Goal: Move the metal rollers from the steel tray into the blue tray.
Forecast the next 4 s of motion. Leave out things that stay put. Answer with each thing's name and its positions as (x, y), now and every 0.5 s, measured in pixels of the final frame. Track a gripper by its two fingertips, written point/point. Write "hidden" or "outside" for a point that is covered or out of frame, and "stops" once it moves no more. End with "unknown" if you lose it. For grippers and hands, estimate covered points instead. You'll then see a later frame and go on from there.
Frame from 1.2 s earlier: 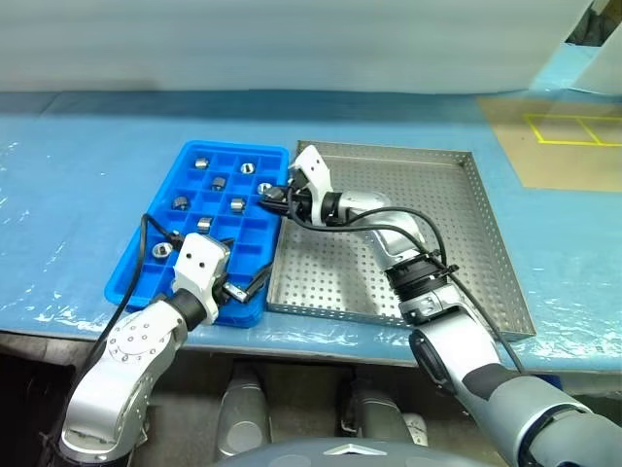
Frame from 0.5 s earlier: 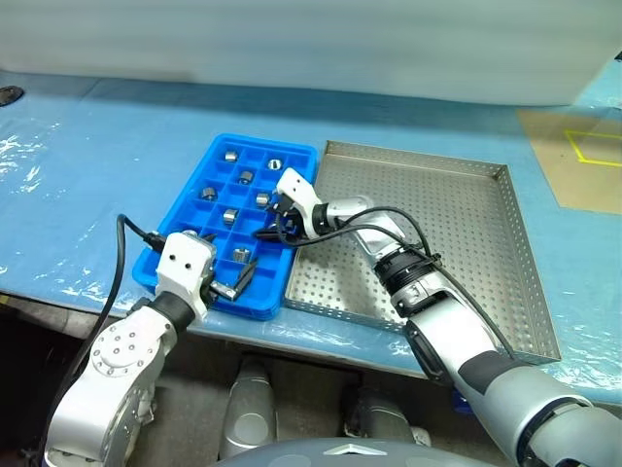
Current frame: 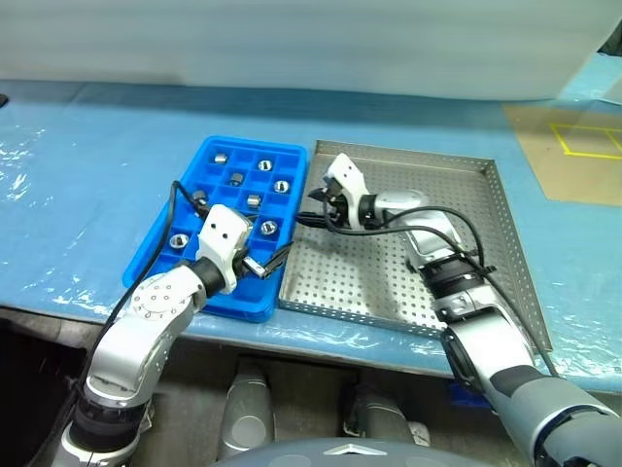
metal roller: hidden (394, 251) (391, 253) (351, 240) (285, 218) (264, 253) (264, 263) hidden (242, 284)
left gripper: (258, 216)/(294, 241) (294, 210)/(324, 239) (304, 212)/(331, 243) (284, 221)/(314, 251) (251, 236)/(288, 263) (226, 266)/(270, 288) (224, 266)/(268, 289) (247, 238)/(285, 262) (270, 215)/(303, 241)
right gripper: (307, 195)/(292, 216) (381, 209)/(357, 230) (391, 241)/(378, 251) (349, 229)/(338, 243) (279, 207)/(268, 228) (252, 244)/(250, 268) (257, 248)/(258, 279) (288, 225)/(282, 261) (325, 202)/(306, 233)

